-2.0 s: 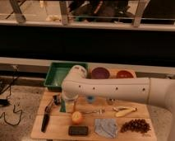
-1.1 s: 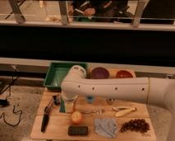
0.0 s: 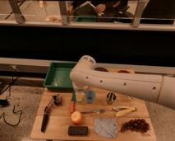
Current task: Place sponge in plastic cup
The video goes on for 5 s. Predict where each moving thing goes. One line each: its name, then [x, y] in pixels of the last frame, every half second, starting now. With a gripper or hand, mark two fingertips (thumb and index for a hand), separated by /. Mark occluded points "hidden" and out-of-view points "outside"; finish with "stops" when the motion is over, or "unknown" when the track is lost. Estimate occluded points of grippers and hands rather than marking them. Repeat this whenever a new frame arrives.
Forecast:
green sponge: [76, 95] [81, 95] [84, 93] [86, 93] [87, 94] [88, 94] [89, 94] [89, 95] [89, 96] [90, 97] [90, 98]
human hand on the left: [72, 10]/[69, 13] [84, 17]/[81, 20] [75, 14]/[72, 17] [75, 15]/[72, 18] [67, 14]/[62, 16] [57, 15]/[52, 17] [57, 15]/[52, 17] [58, 17]/[53, 18] [62, 16]/[58, 17] [70, 13]/[68, 15] [71, 13]/[69, 15]
human hand on the right: [96, 8]/[97, 12] [93, 7]/[95, 11] [92, 9]/[93, 13] [89, 9]/[91, 12] [85, 8]/[86, 12] [84, 8]/[85, 12] [86, 9]/[87, 13] [86, 9]/[88, 13] [87, 10]/[88, 13] [84, 9]/[86, 13] [72, 7]/[74, 9]
robot's right gripper: [77, 92]/[76, 87] [81, 91]/[81, 87] [83, 90]/[83, 86] [86, 90]/[86, 86] [87, 91]/[87, 87] [89, 91]/[89, 87] [88, 92]/[88, 88] [87, 92]/[87, 89] [88, 92]/[89, 89] [88, 94]/[88, 87] [88, 94]/[88, 87]

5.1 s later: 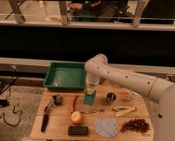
human hand on the left: [71, 13]/[69, 15] [57, 18]/[51, 19] [62, 16]/[57, 18] [67, 14]/[63, 16] [71, 12]/[68, 15] [71, 11]/[69, 14] [78, 9]/[74, 12] [88, 7]/[85, 10] outside outside [130, 3]/[128, 5]
human hand on the right: [70, 6]/[72, 9] [84, 13]/[86, 16] [85, 13]/[87, 16] [86, 13]/[88, 16] [87, 13]/[89, 16] [90, 12]/[91, 15] [98, 10]/[100, 13] [108, 7]/[110, 10] [115, 5]/[118, 8] [122, 3]/[125, 6] [131, 5]/[133, 9]
robot's right gripper: [88, 94]/[88, 87] [88, 94]/[88, 87] [88, 94]/[88, 87] [88, 94]/[88, 87] [88, 94]/[88, 87] [88, 94]/[88, 87] [88, 94]/[88, 87] [88, 94]/[88, 87] [88, 93]/[88, 89] [88, 96]/[88, 85] [88, 99]/[88, 82]

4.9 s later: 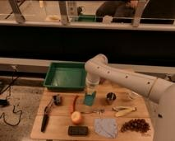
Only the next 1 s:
green sponge: [90, 99] [89, 106] [88, 113]
blue plastic cup: [90, 98] [87, 101] [83, 103]
human hand on the left: [130, 3]/[128, 5] outside [126, 4]/[124, 7]

